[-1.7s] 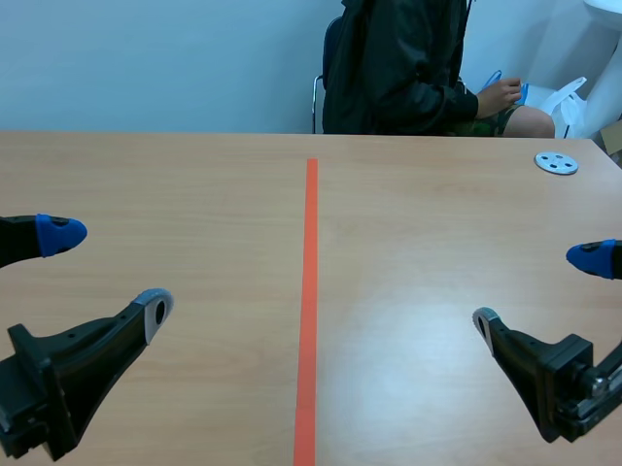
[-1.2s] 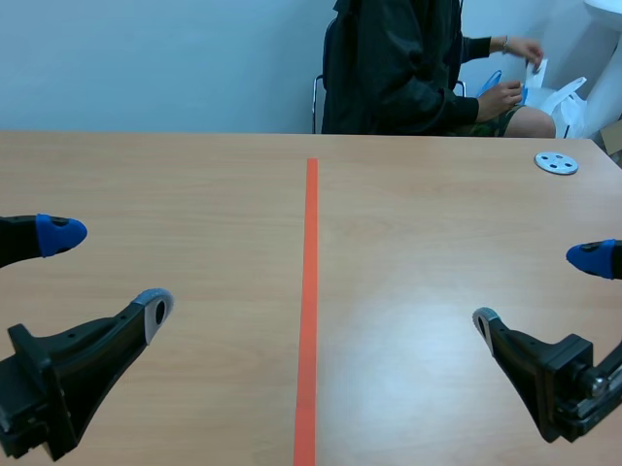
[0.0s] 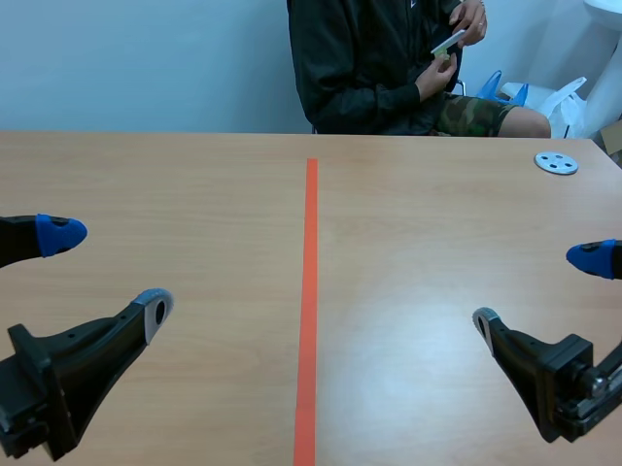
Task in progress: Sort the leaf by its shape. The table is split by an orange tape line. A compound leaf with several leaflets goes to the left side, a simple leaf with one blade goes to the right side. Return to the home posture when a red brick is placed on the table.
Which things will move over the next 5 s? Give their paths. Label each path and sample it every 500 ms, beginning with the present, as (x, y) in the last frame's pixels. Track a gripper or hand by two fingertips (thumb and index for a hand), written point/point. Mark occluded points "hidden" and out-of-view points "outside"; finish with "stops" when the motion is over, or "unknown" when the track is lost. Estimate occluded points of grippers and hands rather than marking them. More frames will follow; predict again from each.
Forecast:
white maple leaf card on green base: (448, 44) (462, 39) (468, 39) (373, 160) (313, 275) (303, 307) stops
hand on the left: (443, 57)/(454, 54) (452, 53)/(465, 50) (454, 52)/(468, 50) (351, 162)/(372, 170) (291, 280)/(322, 281) (282, 305)/(327, 313) (393, 159)/(411, 170) (480, 79)/(490, 95) (493, 81)/(501, 97) stops
hand on the right: (451, 22)/(460, 37) (452, 33)/(485, 41) (450, 38)/(495, 45) (452, 40)/(485, 60) (467, 56)/(497, 80) (470, 62)/(497, 86) (444, 62)/(460, 83) (500, 25)/(507, 27) outside (476, 89)/(491, 89) (496, 35)/(509, 29)
robot's left gripper: (84, 238)/(161, 291) (84, 238)/(161, 291) (84, 238)/(161, 291) (84, 238)/(161, 291) (84, 238)/(161, 291) (84, 238)/(161, 291) (84, 238)/(161, 292) (96, 271)/(168, 334) (162, 293)/(222, 354) (227, 296)/(282, 343) (263, 295)/(314, 342)

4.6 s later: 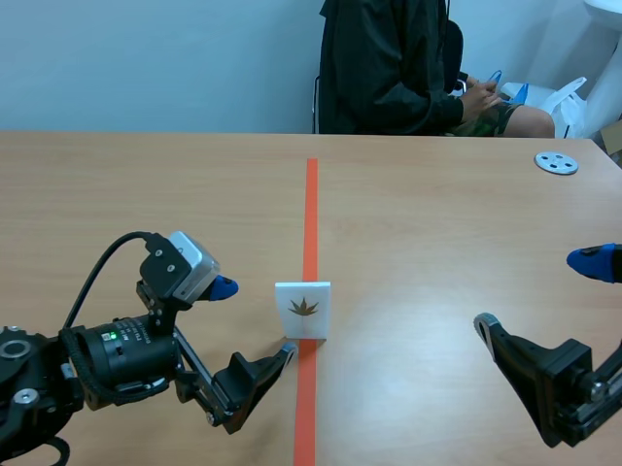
white maple leaf card on green base: (303, 310) (303, 310) (303, 310) (305, 303) (281, 272) (157, 176) (66, 224) (60, 246) (74, 253) stops
tall narrow leaf card on blue base: hidden (493, 43) (464, 26) (457, 28) (453, 29) (454, 23) (451, 15) (451, 16) (451, 16) (456, 19) (461, 21)
hand on the left: (496, 84)/(502, 99) (492, 84)/(499, 98) (490, 83)/(497, 97) (490, 83)/(497, 97) (491, 82)/(497, 97) (494, 81)/(497, 96) outside outside outside outside (451, 38)/(461, 41)
hand on the right: (476, 89)/(491, 89) (501, 21)/(513, 15) (472, 10)/(483, 12) (468, 10)/(477, 16) (465, 10)/(473, 20) (466, 7)/(473, 16) (466, 6)/(469, 11) (466, 7)/(469, 12) (466, 7)/(469, 13) (468, 7)/(477, 10) (470, 8)/(485, 8)
robot's left gripper: (238, 294)/(291, 344) (271, 293)/(323, 340) (301, 295)/(333, 324) (315, 309)/(317, 310) (305, 268)/(305, 268) (151, 159)/(152, 159) (72, 220)/(72, 220) (66, 242)/(67, 242) (45, 244)/(90, 238) (47, 167)/(123, 187) (135, 165)/(217, 211)
robot's right gripper: (487, 318)/(574, 262) (488, 322)/(574, 267) (488, 323)/(575, 268) (489, 325)/(575, 270) (489, 326)/(575, 270) (489, 326)/(575, 270) (489, 329)/(575, 274) stops

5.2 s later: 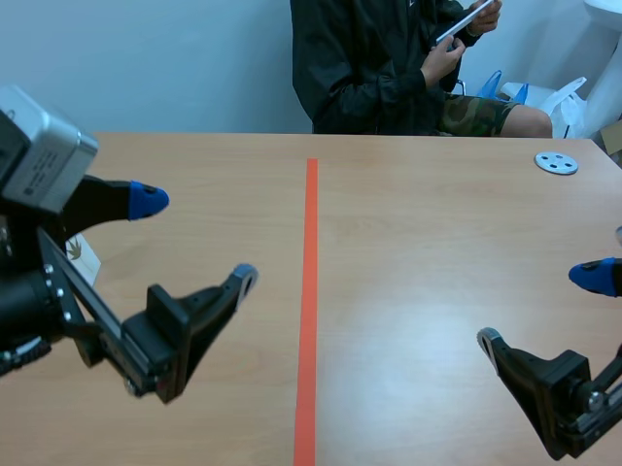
tall narrow leaf card on blue base: (464, 21) (439, 27) (360, 162) (315, 265) (312, 285) (312, 285) (312, 285) (312, 285) (315, 285) (322, 260) (275, 226)
hand on the left: (451, 38)/(461, 41) (428, 57)/(439, 60) (348, 194)/(380, 194) (327, 255)/(367, 248) (374, 214)/(401, 199) (491, 79)/(499, 96) (489, 84)/(499, 99) (488, 88)/(499, 101) stops
hand on the right: (471, 8)/(488, 7) (486, 28)/(507, 16) (491, 52)/(519, 37) (487, 62)/(519, 46) (486, 64)/(515, 48) (468, 41)/(479, 63) (474, 64)/(488, 78) (480, 87)/(498, 93) outside outside outside
robot's left gripper: (170, 211)/(250, 271) (224, 238)/(306, 303) (202, 265)/(276, 323) (190, 273)/(258, 323) (190, 273)/(258, 323) (193, 273)/(258, 320) (254, 287)/(311, 333) (285, 286)/(339, 329) (309, 297)/(327, 311) (315, 301)/(316, 302) (292, 242)/(293, 243)

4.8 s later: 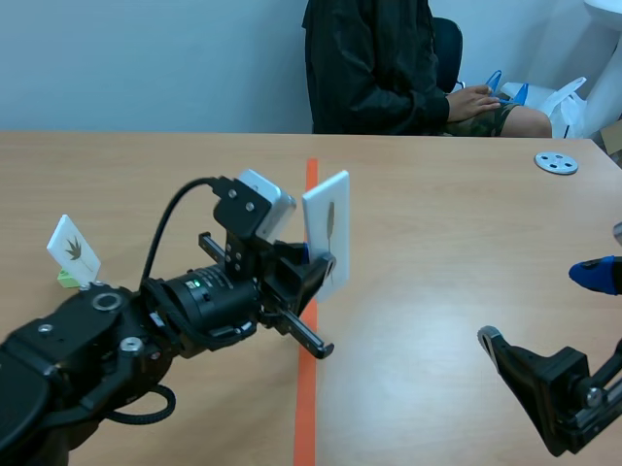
tall narrow leaf card on blue base: (328, 236) (196, 211) (52, 209) (44, 247) (41, 273) (43, 281) stops
white fern card on yellow base: hidden hidden (494, 28) (476, 46) (468, 55) (466, 54) (466, 53) (467, 53) (467, 53) (471, 53) (425, 102)
hand on the left: (489, 88)/(500, 100) (491, 89)/(502, 101) (482, 60)/(497, 66) (473, 66)/(483, 75) (467, 69)/(477, 78) (465, 69)/(476, 78) (466, 69)/(476, 78) (468, 70)/(477, 79) (468, 70)/(476, 79) (472, 68)/(479, 77) (417, 111)/(427, 126)
hand on the right: outside outside (489, 19)/(499, 13) (472, 28)/(478, 36) (463, 30)/(467, 47) (460, 29)/(465, 47) (460, 28)/(464, 46) (460, 29)/(465, 46) (460, 29)/(466, 46) (468, 32)/(479, 34) (472, 40)/(477, 49)
robot's left gripper: (327, 260)/(327, 260) (215, 244)/(215, 245) (76, 240)/(77, 240) (62, 282)/(63, 281) (57, 299)/(57, 299) (46, 302)/(65, 297) (12, 295)/(75, 283) outside/(48, 183) (87, 195)/(161, 226) (206, 262)/(288, 312) (180, 273)/(261, 312)
robot's right gripper: (490, 331)/(576, 276) (491, 333)/(576, 278) (491, 333)/(576, 278) (491, 333)/(576, 278) (491, 333)/(576, 278) (491, 333)/(576, 278) (491, 333)/(576, 278) (491, 333)/(576, 278) (490, 327)/(576, 272) (489, 322)/(574, 271) (487, 300)/(573, 251)

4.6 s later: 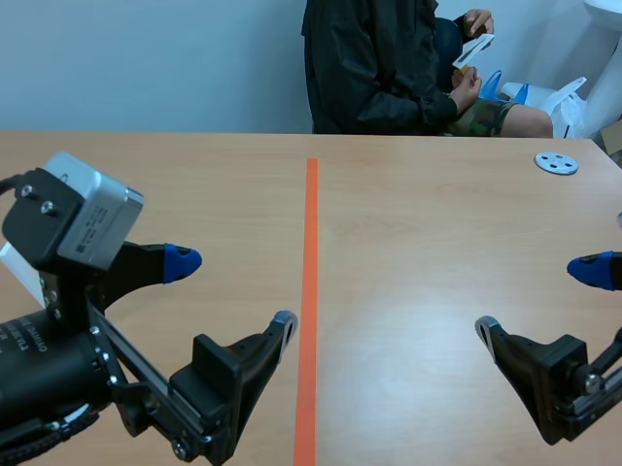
white fern card on yellow base: (472, 52) (413, 114) (353, 176) (308, 303) (313, 308) (313, 308) (313, 308) (313, 308) (313, 309) (313, 310) (339, 279)
hand on the left: (473, 68)/(479, 77) (403, 121)/(414, 138) (332, 175)/(348, 199) (283, 313)/(319, 306) (326, 180)/(361, 149) (433, 115)/(449, 115) (498, 76)/(502, 92) (499, 77)/(501, 86) stops
hand on the right: (470, 33)/(482, 31) (472, 41)/(476, 53) (473, 49)/(470, 76) (484, 51)/(487, 76) (469, 43)/(473, 73) (445, 51)/(451, 75) (429, 53)/(436, 76) (429, 44)/(431, 73) stops
robot's left gripper: (204, 268)/(287, 316) (180, 260)/(261, 298) (180, 259)/(262, 297) (171, 263)/(249, 309) stops
robot's right gripper: (488, 321)/(574, 271) (487, 301)/(573, 251) (487, 301)/(573, 252) (488, 307)/(574, 257) (488, 307)/(574, 257) (473, 305)/(552, 251) (397, 329)/(454, 276) (310, 339)/(364, 283) (275, 339)/(329, 284) (302, 317)/(319, 300) (321, 295)/(324, 292)

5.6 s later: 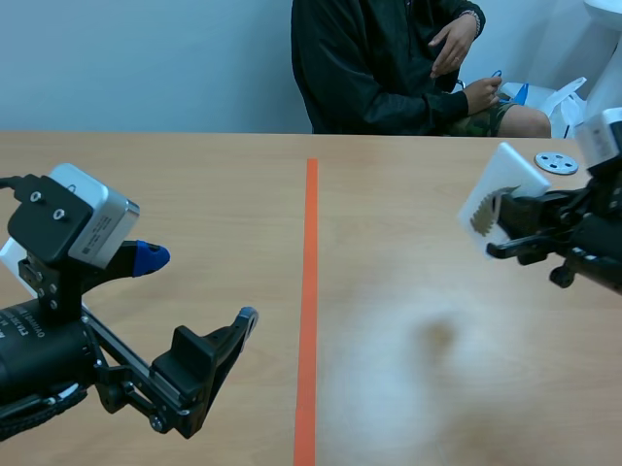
white fern card on yellow base: (503, 202) (568, 200) (585, 227) (592, 245) (586, 256) (580, 257) stops
white card on yellow base: hidden hidden hidden hidden hidden hidden hidden hidden hidden (484, 16) (462, 12)
hand on the left: (501, 78)/(502, 84) (502, 78)/(502, 84) (502, 76)/(503, 82) (501, 76)/(503, 82) (499, 76)/(501, 82) (502, 77)/(504, 82) (510, 78)/(511, 83) (511, 78)/(511, 83) (506, 72)/(510, 77) (475, 42)/(495, 45) (439, 28)/(459, 30)
hand on the right: (431, 45)/(432, 77) (431, 45)/(432, 77) (431, 45)/(433, 77) (431, 46)/(433, 78) (468, 49)/(474, 69) (525, 54)/(534, 55) outside outside outside (491, 17)/(502, 6) (469, 18)/(478, 10)
robot's right gripper: (496, 198)/(500, 197) (561, 197)/(565, 197) (583, 220)/(587, 221) (589, 243)/(594, 244) (586, 248)/(594, 250) (560, 217)/outside (546, 206)/(615, 201) (504, 219)/(561, 205) (489, 253)/(543, 241) (458, 273)/(529, 231) (430, 299)/(511, 257)

